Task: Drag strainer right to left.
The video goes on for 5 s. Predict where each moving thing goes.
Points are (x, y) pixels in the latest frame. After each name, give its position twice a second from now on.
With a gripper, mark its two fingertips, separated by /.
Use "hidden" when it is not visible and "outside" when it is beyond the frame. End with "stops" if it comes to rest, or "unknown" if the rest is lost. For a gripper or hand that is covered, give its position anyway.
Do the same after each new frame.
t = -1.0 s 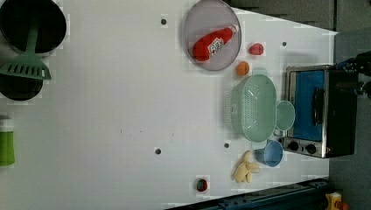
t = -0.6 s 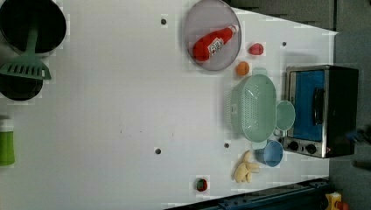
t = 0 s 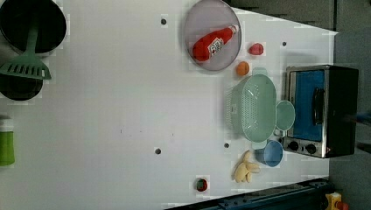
green oval strainer: (254, 108) (254, 108) (254, 108) (253, 108) (245, 109) (236, 111) (221, 110) (201, 109) (183, 108) (170, 108) (154, 109)
black robot gripper: (344, 118)/(354, 146) (278, 112)/(290, 137) (259, 101)/(265, 127) (242, 92)/(242, 119) (234, 98)/(236, 123) (222, 100)/(225, 127) (206, 98)/(208, 125) (181, 99)/(185, 127) (163, 96)/(167, 125) (152, 94)/(154, 124) (138, 96)/(142, 125)

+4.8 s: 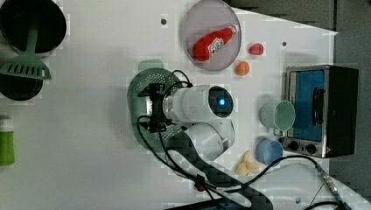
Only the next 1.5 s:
green oval strainer: (156, 108) (152, 111) (148, 113) (146, 114)
black robot gripper: (138, 95)/(140, 124) (138, 98)/(144, 127) (138, 101)/(148, 130) (139, 103)/(150, 132)

